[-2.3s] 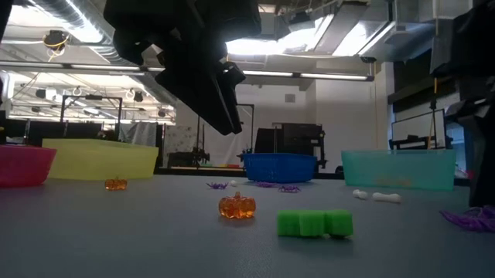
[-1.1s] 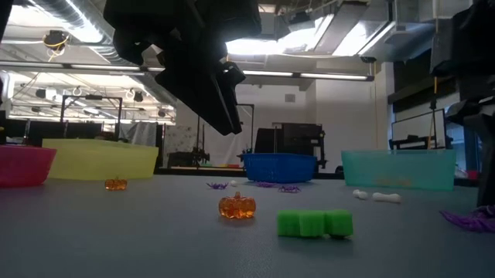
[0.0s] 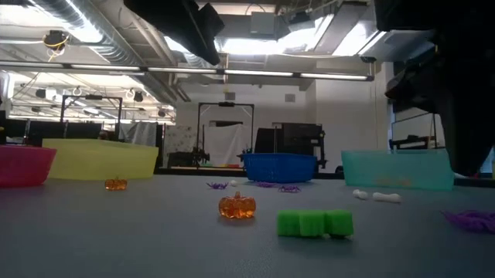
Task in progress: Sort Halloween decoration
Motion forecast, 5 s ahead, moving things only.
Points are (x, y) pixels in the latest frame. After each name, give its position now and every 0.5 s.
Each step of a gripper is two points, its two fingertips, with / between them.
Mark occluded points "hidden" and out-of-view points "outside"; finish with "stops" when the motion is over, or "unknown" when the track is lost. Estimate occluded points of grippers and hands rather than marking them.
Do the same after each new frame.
purple toy spider: (476, 217) (474, 216) (471, 214) (469, 213) (471, 212) (462, 198) (383, 147) (255, 90) hidden hidden hidden
robot's left gripper: (217, 62)/(203, 50) (217, 61)/(203, 49) (220, 59)/(206, 47) (221, 60)/(208, 49) (221, 60)/(208, 49) (219, 62)/(206, 51) (199, 62)/(184, 51) outside outside outside outside
robot's right gripper: outside/(462, 175) outside/(461, 193) outside/(454, 229) outside/(466, 235) outside/(472, 238) outside/(471, 228) (386, 159)/(371, 156) (232, 83)/(225, 81) outside outside outside

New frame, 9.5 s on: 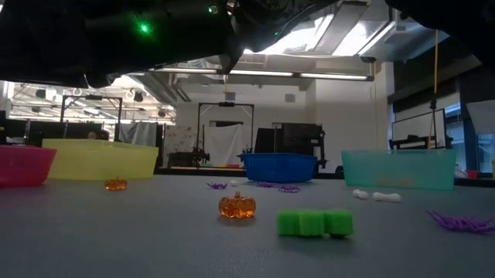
robot's left gripper: outside outside outside outside outside outside (1, 72)/outside (113, 106)/(111, 104) (142, 130)/(141, 128) (168, 139)/(169, 134) (168, 139)/(168, 134)
robot's right gripper: outside outside outside outside outside outside (151, 94)/(151, 96) (288, 86)/(266, 91) (335, 121)/(315, 122) (296, 149)/(281, 146) (353, 179)/(321, 178)

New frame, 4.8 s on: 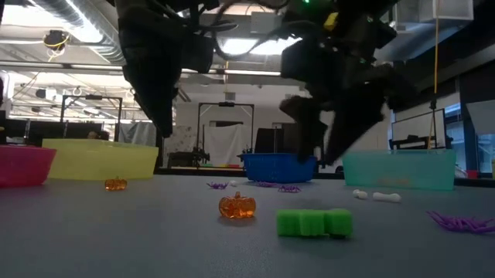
white toy bone: (360, 194) (360, 194) (360, 194) (360, 194) (360, 194) (356, 192) (344, 187) (332, 181) (277, 140) (222, 98) (221, 98)
robot's left gripper: (168, 139)/(168, 134) (168, 139)/(168, 134) (168, 139)/(169, 134) (168, 139)/(169, 134) (173, 137)/(175, 132) (174, 137)/(175, 132) (174, 137)/(175, 132) (179, 135)/(179, 129) (198, 113)/(189, 108) (226, 91)/(219, 89) (222, 94)/(216, 93)
robot's right gripper: (327, 165)/(300, 164) (365, 187)/(328, 184) (375, 187)/(331, 183) (378, 194)/(333, 190) (373, 201)/(342, 199) (363, 201)/(349, 199) (359, 200)/(354, 200) (335, 185)/(331, 185) (249, 132)/(248, 133) (221, 100)/(220, 101) (219, 98)/(218, 99)

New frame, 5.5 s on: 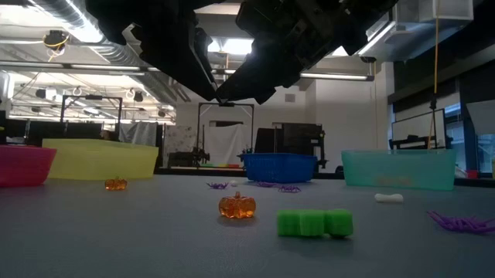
white toy bone: (221, 97) (221, 97) (221, 97) (221, 97) (222, 97) (202, 95) (92, 80) (43, 81) hidden hidden hidden
robot's left gripper: (219, 96)/(213, 96) (217, 96)/(214, 96) (216, 96)/(215, 96) (216, 96)/(215, 96) (216, 96)/(216, 96) (215, 97)/(215, 97) (110, 83)/(110, 82) (26, 85)/(25, 85) outside (31, 124)/(18, 123) (135, 119)/(136, 113)
robot's right gripper: (218, 96)/(218, 98) (218, 98)/(218, 99) (218, 98)/(218, 100) (218, 98)/(218, 100) (219, 97)/(218, 100) (221, 92)/(216, 105) (233, 96)/(227, 109) stops

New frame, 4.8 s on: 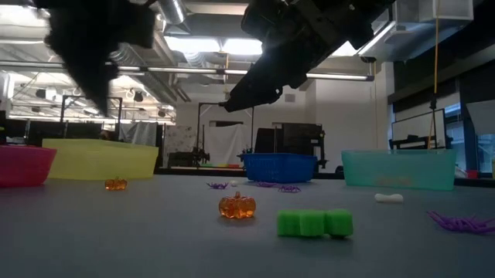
orange translucent pumpkin: (116, 185) (116, 185) (116, 185) (116, 185) (118, 184) (122, 182) (126, 180) (150, 157) (203, 101) (245, 55) (247, 50)
robot's left gripper: (107, 119)/(105, 111) (126, 150)/(126, 148) (125, 171)/(126, 172) (123, 172)/(124, 172) (116, 189)/(116, 190) (117, 190)/(117, 190) (117, 190)/(117, 190) (161, 169)/(162, 163) (236, 91)/(236, 77) (250, 58)/(248, 42) (259, 46)/(256, 30)
robot's right gripper: (232, 99)/(227, 110) (232, 99)/(227, 111) (232, 99)/(227, 111) (232, 99)/(227, 111) (232, 99)/(227, 111) (232, 99)/(227, 111) (232, 99)/(227, 111) (253, 91)/(244, 102) (268, 76)/(244, 77) (251, 63)/(234, 58) (245, 47)/(226, 43)

